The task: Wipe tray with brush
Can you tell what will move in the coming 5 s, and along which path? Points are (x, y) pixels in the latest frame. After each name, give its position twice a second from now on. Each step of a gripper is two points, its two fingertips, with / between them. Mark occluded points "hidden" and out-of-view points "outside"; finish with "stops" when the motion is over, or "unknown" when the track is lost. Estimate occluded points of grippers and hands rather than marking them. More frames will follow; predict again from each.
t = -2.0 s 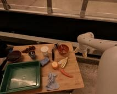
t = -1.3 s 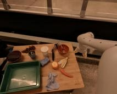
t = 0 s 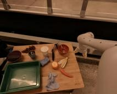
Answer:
robot's right gripper: (75, 53)/(86, 58) (73, 52)/(84, 56) (63, 49)/(75, 51) (57, 49)/(68, 50) (54, 50)/(66, 50) (50, 52)/(62, 51) (50, 53)/(60, 52) (48, 54)/(59, 53) (50, 53)/(59, 52) (51, 52)/(60, 51) (51, 52)/(61, 51)

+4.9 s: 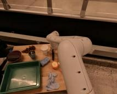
black-handled brush: (54, 51) (54, 51) (54, 51) (54, 51) hidden hidden (58, 49) (59, 47) (57, 47) (54, 47) (51, 47)
robot's right gripper: (51, 52)/(60, 51) (52, 52)/(61, 52) (52, 51)/(61, 51) (53, 51)/(59, 50) (55, 50)/(57, 50) (56, 51)/(58, 50) (58, 47)/(60, 47) (58, 46)/(60, 46) (57, 45)/(59, 45) (53, 45)/(55, 45) (48, 46)/(50, 46)

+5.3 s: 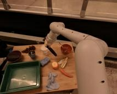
black-handled brush: (49, 47) (48, 47) (44, 50) (38, 55) (35, 58) (33, 61) (29, 66) (25, 72) (26, 74) (26, 76) (27, 77)
robot's right gripper: (48, 46)/(49, 46) (47, 46)/(49, 46) (42, 49)/(44, 49) (35, 56)/(36, 55) (30, 61)/(32, 60) (30, 61)/(32, 60) (26, 67)/(27, 65) (22, 76)/(23, 74) (24, 78)/(26, 76) (23, 79)/(24, 77) (24, 81)/(26, 79)

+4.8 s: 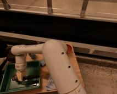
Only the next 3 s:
black-handled brush: (26, 78) (29, 77) (29, 72) (25, 73) (26, 78) (32, 77) (34, 75)
robot's right gripper: (23, 80)/(24, 79) (26, 80)/(28, 78) (27, 74)/(29, 72) (22, 75)/(23, 74) (23, 81)/(24, 79) (31, 81)/(32, 80) (29, 76)/(30, 75)

